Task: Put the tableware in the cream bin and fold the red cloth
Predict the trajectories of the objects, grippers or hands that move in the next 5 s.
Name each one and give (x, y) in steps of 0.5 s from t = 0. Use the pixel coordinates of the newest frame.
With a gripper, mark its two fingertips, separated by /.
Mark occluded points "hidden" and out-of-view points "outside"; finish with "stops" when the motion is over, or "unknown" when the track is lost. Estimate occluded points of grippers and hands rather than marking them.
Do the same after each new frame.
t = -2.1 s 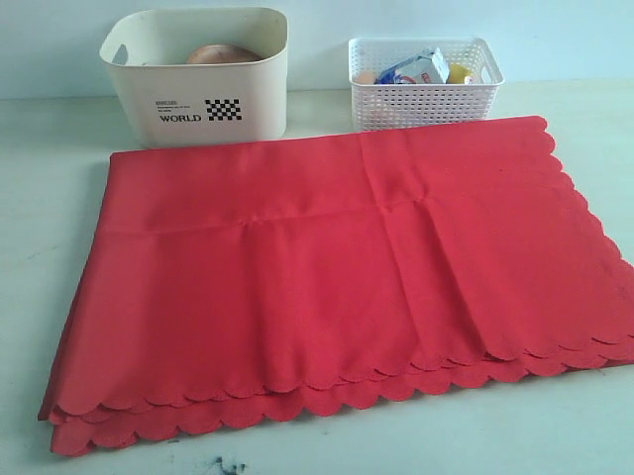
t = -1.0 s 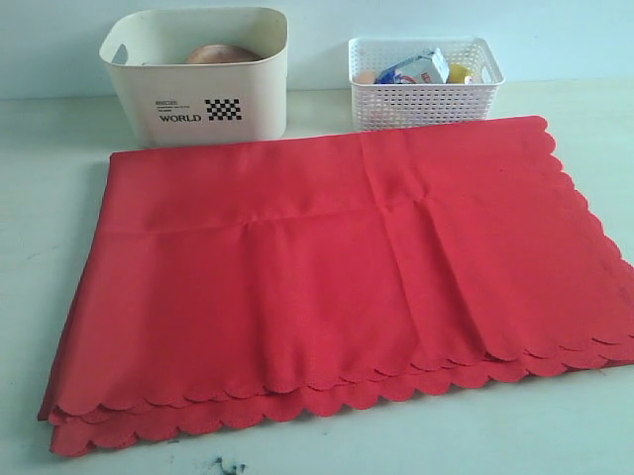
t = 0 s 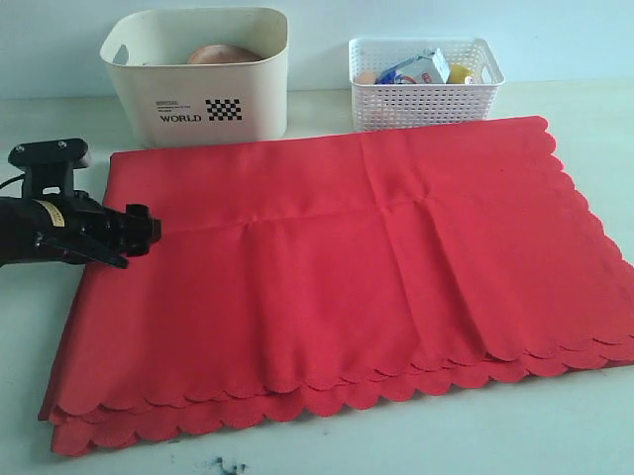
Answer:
red scalloped cloth: (333, 275) (298, 272) (246, 266) (274, 260) (339, 275) (353, 279) stops
robot's left gripper: (118, 243)/(179, 240) (112, 235)/(116, 235) (44, 154)/(49, 155) (231, 73)/(236, 75) (370, 84)/(405, 97) (349, 81)/(381, 101) (300, 172)/(301, 173) (428, 134)/(429, 134) (297, 122)/(298, 122) (263, 153)/(263, 154) (197, 225)/(198, 225)
robot's right gripper: outside outside (498, 236)/(498, 236) (433, 300)/(434, 300) (499, 225)/(500, 225) (590, 140)/(591, 140) (519, 200)/(519, 200) (497, 206)/(497, 205) (498, 207)/(498, 207) (457, 179)/(489, 175) (382, 155)/(440, 143)

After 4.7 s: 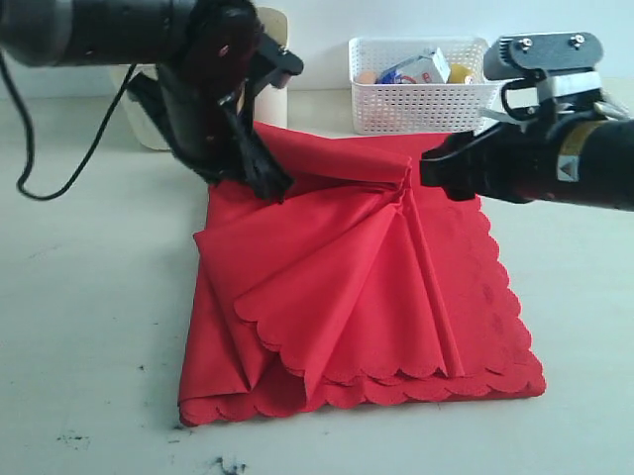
red scalloped cloth: (353, 276) (353, 276) (373, 272) (397, 273) (404, 282) (404, 282) (404, 282) (405, 284) (405, 285) (409, 284) (419, 286)
robot's left gripper: (240, 185)/(241, 185) (187, 236)/(188, 237) (176, 241)/(177, 241) (234, 223)/(235, 224) (297, 202)/(362, 256) (335, 212)/(397, 258) (308, 210)/(312, 212) (343, 243)/(347, 246) (468, 344)/(472, 349) (286, 273)/(290, 276) (403, 333)/(407, 337)
robot's right gripper: (419, 165)/(475, 159) (351, 161)/(405, 140) (409, 162)/(411, 161) (516, 135)/(518, 134) (496, 191)/(533, 182) (489, 188)/(529, 179) (485, 187)/(525, 179) (482, 185)/(521, 177) (485, 180)/(525, 171) (471, 143)/(483, 141) (451, 212)/(452, 212)

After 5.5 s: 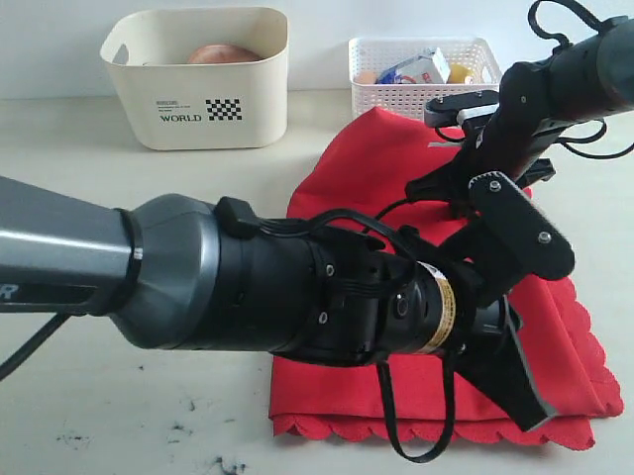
red scalloped cloth: (432, 290) (432, 290) (440, 303) (449, 316) (428, 309) (416, 305) (410, 308) (474, 297) (557, 281) (601, 268) (619, 255)
robot's left gripper: (539, 337)/(543, 342) (341, 314)/(344, 318) (388, 387)/(390, 392) (356, 296)/(359, 300) (260, 198)/(264, 200) (318, 177)/(321, 179) (241, 224)/(244, 226) (213, 113)/(218, 116) (112, 148)/(118, 150) (127, 141)/(132, 144) (126, 150)/(131, 152)
robot's right gripper: (453, 214)/(454, 214) (440, 206)/(440, 206) (446, 239)/(447, 239) (449, 231)/(449, 231) (444, 229)/(444, 229) (442, 226)/(442, 226) (438, 230)/(439, 230) (377, 276)/(378, 275) (577, 246)/(578, 246) (522, 216)/(523, 216) (537, 231)/(537, 231)

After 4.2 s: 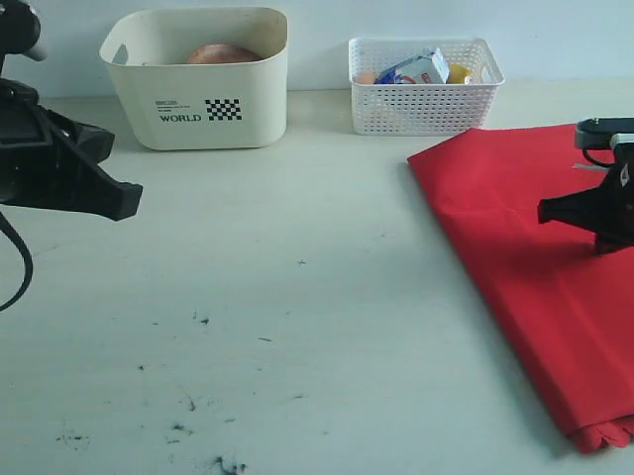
red scalloped cloth: (590, 275) (608, 263) (626, 250) (631, 257) (629, 218) (621, 200) (620, 196) stops
robot's left gripper: (124, 142)/(129, 144) (126, 147)/(132, 149) (126, 150)/(131, 152) (126, 150)/(131, 152) (126, 151)/(131, 154) (128, 151)/(133, 153) (129, 151)/(134, 153) (131, 150)/(136, 153) (107, 149)/(112, 151) (20, 195)/(25, 197) outside
robot's right gripper: (602, 245)/(602, 245) (491, 241)/(492, 241) (564, 225)/(564, 225) (629, 212)/(629, 213) outside (602, 142)/(603, 142) outside (619, 144)/(619, 144) outside outside outside

